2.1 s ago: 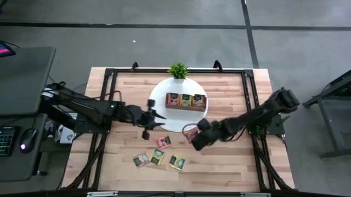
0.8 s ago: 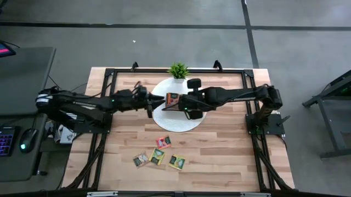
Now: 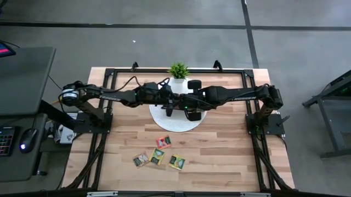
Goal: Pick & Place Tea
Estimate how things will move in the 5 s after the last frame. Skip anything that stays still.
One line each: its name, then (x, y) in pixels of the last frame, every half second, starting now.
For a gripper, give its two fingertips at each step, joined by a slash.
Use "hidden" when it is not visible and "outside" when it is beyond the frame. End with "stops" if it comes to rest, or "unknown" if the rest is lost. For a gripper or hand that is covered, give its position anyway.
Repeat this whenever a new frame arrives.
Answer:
robot's left gripper: (184, 99)/(184, 102) (184, 99)/(185, 102) (184, 98)/(185, 101) (184, 100)/(184, 101) (181, 100)/(181, 100) (175, 92)/(175, 92) (172, 91)/(172, 91) (176, 94)/(176, 94) (174, 94)/(175, 95) (174, 92)/(175, 96) (170, 95)/(171, 98)
robot's right gripper: (189, 99)/(189, 99) (188, 99)/(188, 99) (188, 99)/(188, 99) (188, 100)/(188, 100) (197, 96)/(199, 90) (207, 96)/(211, 88) (207, 101)/(211, 93) (206, 103)/(210, 96) (206, 104)/(210, 96) (205, 104)/(209, 97) (186, 121)/(189, 114)

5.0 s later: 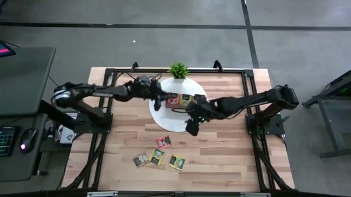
red tea bag: (163, 142) (163, 142) (163, 142) (163, 142) (164, 142) (165, 142) (166, 142) (166, 142) (166, 142) (173, 139) (185, 133)
robot's left gripper: (170, 95)/(171, 98) (161, 122)/(161, 122) (158, 137)/(158, 137) (157, 140)/(157, 140) (157, 143)/(157, 143) (158, 142)/(158, 142) (159, 142)/(159, 142) (160, 142)/(160, 142) (160, 142)/(160, 142) (160, 143)/(160, 143) (166, 138)/(166, 138)
robot's right gripper: (186, 121)/(189, 114) (179, 127)/(182, 122) (177, 126)/(181, 123) (174, 136)/(179, 134) (172, 136)/(176, 134) (173, 139)/(177, 138) (171, 142)/(176, 141) (167, 144)/(171, 143) (170, 144)/(170, 144) (172, 142)/(172, 142) (184, 132)/(184, 132)

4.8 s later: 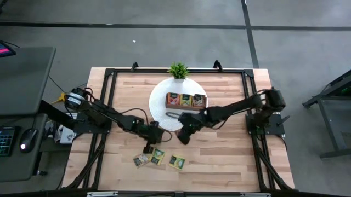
red tea bag: (180, 134) (192, 130) (188, 121) (186, 118) (186, 117) (186, 117) (186, 117) (185, 117) (185, 118) (185, 118) (184, 114)
robot's left gripper: (160, 143)/(160, 143) (177, 128)/(177, 128) (186, 118)/(186, 118) (189, 112)/(188, 118) (189, 112)/(188, 117) (188, 115)/(188, 115) (188, 115)/(188, 115) (190, 113)/(189, 119) (189, 116)/(188, 118) (188, 118)/(188, 119) (188, 121)/(188, 121)
robot's right gripper: (179, 135)/(179, 135) (191, 130)/(191, 130) (189, 121)/(189, 121) (189, 119)/(189, 119) (186, 118)/(186, 118) (186, 117)/(186, 117) (186, 117)/(186, 117) (185, 118)/(185, 118) (184, 117)/(184, 117) (184, 116)/(184, 116) (193, 113)/(193, 113)

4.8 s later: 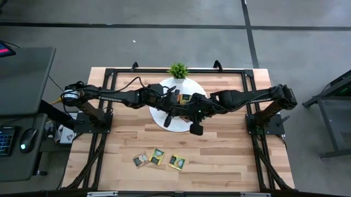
red tea bag: (185, 117) (182, 111) (179, 105) (176, 101) (175, 100) (173, 99) stops
robot's left gripper: (189, 117)/(189, 117) (189, 120)/(189, 120) (174, 97)/(174, 97) (154, 92)/(154, 92) (153, 94)/(153, 94) (153, 93)/(153, 93) (152, 94)/(152, 94) (152, 93)/(152, 93) (150, 95)/(150, 95) (150, 108)/(150, 108) (146, 123)/(146, 123)
robot's right gripper: (188, 114)/(188, 114) (195, 115)/(195, 115) (188, 110)/(188, 110) (173, 101)/(173, 101) (172, 100)/(172, 100) (173, 100)/(173, 100) (173, 101)/(172, 99) (173, 102)/(172, 97) (176, 97)/(175, 91) (185, 107)/(185, 101) (173, 129)/(172, 123)

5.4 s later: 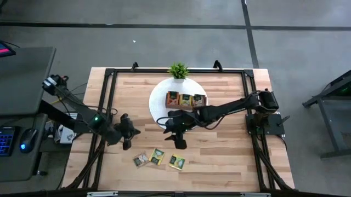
brown tea bag: (141, 160) (141, 160) (141, 160) (141, 160) (141, 160) (141, 159) (141, 154) (142, 148) (142, 146) (143, 145) (143, 143)
robot's left gripper: (141, 132)/(141, 132) (137, 143)/(137, 143) (131, 151)/(131, 151) (129, 154)/(129, 154) (129, 153)/(129, 153) (129, 153)/(129, 153) (131, 151)/(131, 151) (133, 146)/(135, 149) (133, 143)/(137, 147) (134, 143)/(138, 146) (136, 142)/(140, 145)
robot's right gripper: (165, 140)/(164, 134) (157, 143)/(157, 143) (146, 153)/(146, 153) (145, 160)/(145, 160) (144, 159)/(144, 159) (145, 158)/(145, 158) (147, 151)/(147, 151) (149, 144)/(149, 144) (151, 143)/(151, 143) (151, 143)/(151, 143) (147, 143)/(147, 143)

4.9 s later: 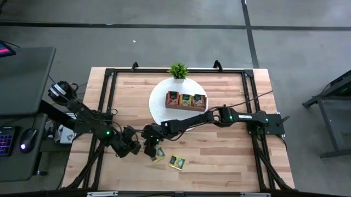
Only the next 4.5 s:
brown tea bag: (143, 143) (143, 142) (143, 143) (143, 143) (143, 142) (143, 137) (145, 134) (146, 133) stops
robot's left gripper: (135, 142)/(140, 145) (136, 142)/(141, 145) (137, 142)/(138, 143) (137, 142)/(137, 142) (138, 139)/(138, 139) (141, 135)/(141, 135) (142, 133)/(142, 133) (142, 131)/(142, 131) stops
robot's right gripper: (147, 143)/(147, 143) (146, 142)/(146, 142) (146, 143)/(146, 143) (146, 142)/(146, 142) (151, 140)/(151, 140) (150, 133)/(150, 133) (147, 131)/(147, 130) (147, 128)/(148, 123) (144, 130)/(146, 125) (142, 130)/(143, 127)

